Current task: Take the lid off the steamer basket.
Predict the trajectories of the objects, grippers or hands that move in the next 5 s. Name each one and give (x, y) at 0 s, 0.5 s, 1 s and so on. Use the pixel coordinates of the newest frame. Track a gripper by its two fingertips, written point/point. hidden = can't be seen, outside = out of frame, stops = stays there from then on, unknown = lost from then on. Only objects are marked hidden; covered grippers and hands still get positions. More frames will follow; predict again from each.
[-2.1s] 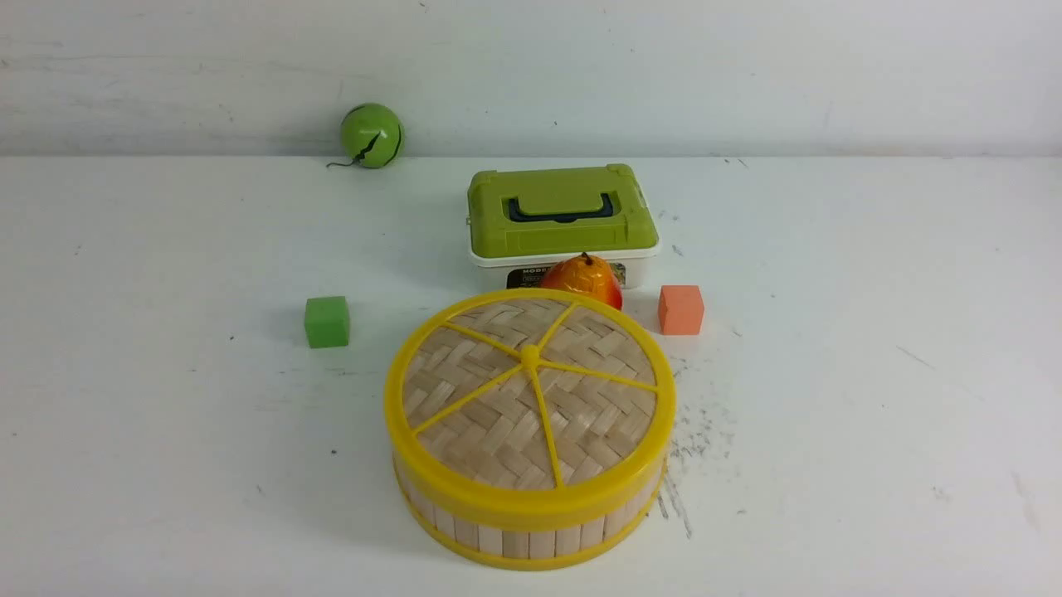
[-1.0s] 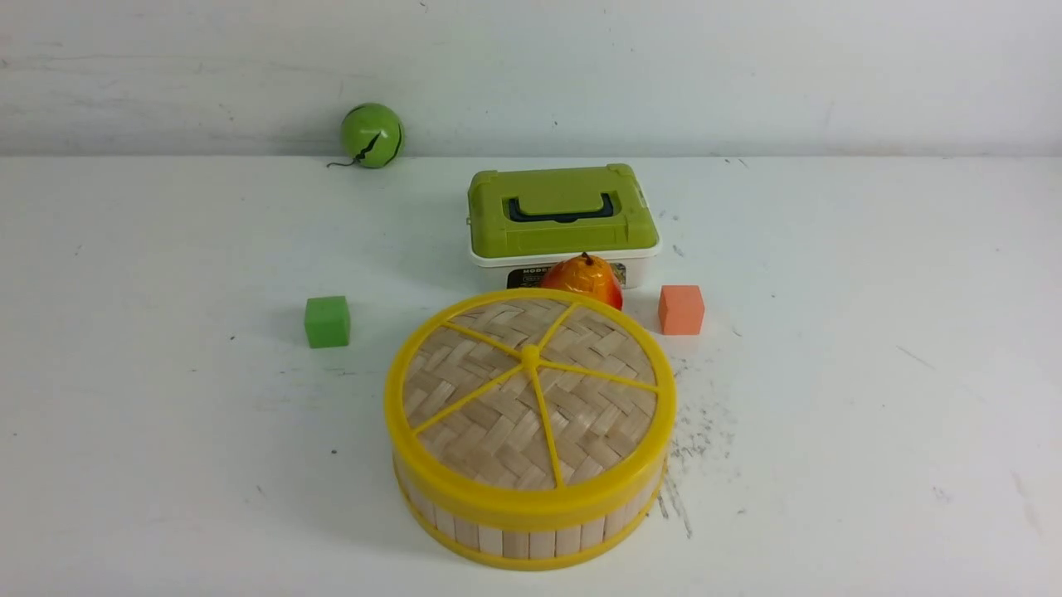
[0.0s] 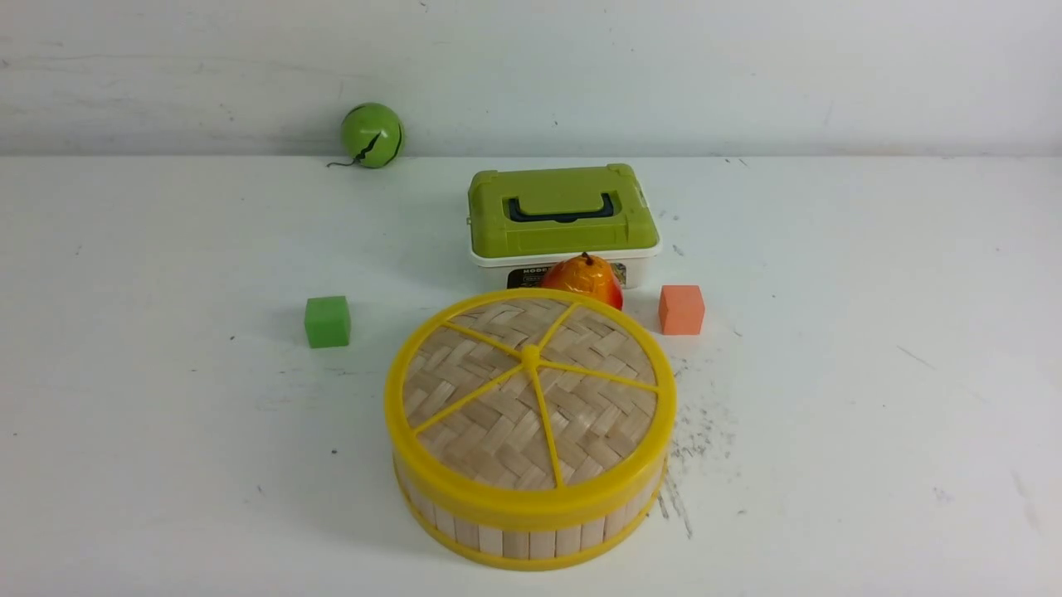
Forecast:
robot's right gripper: outside outside outside outside (1039, 410)/(1041, 409) (811, 244)/(813, 243) (543, 273)/(555, 265) (473, 344)/(514, 322) (479, 343)/(511, 326) (486, 362)/(528, 339) (495, 368)/(525, 351)

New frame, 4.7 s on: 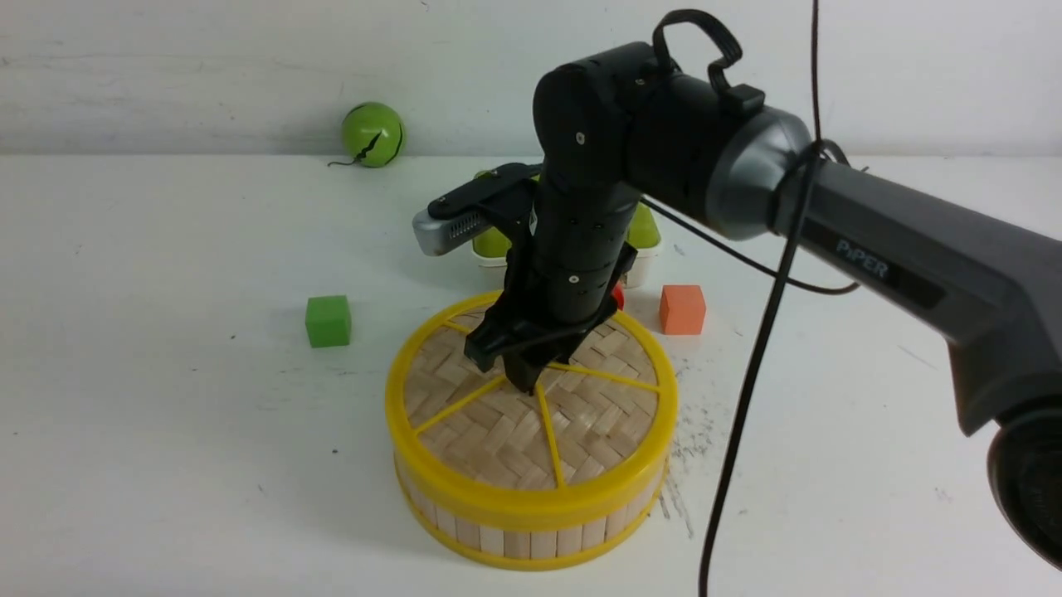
woven bamboo steamer lid with yellow rim: (531, 405) (531, 400) (566, 379) (722, 326) (799, 400) (842, 443) stops
robot's right gripper: (488, 370)/(527, 349) (495, 360)/(517, 347) (493, 316)/(507, 307) (764, 272)/(781, 265) (851, 349)/(867, 348) (816, 375)/(834, 374) (824, 315)/(875, 317) outside outside outside outside

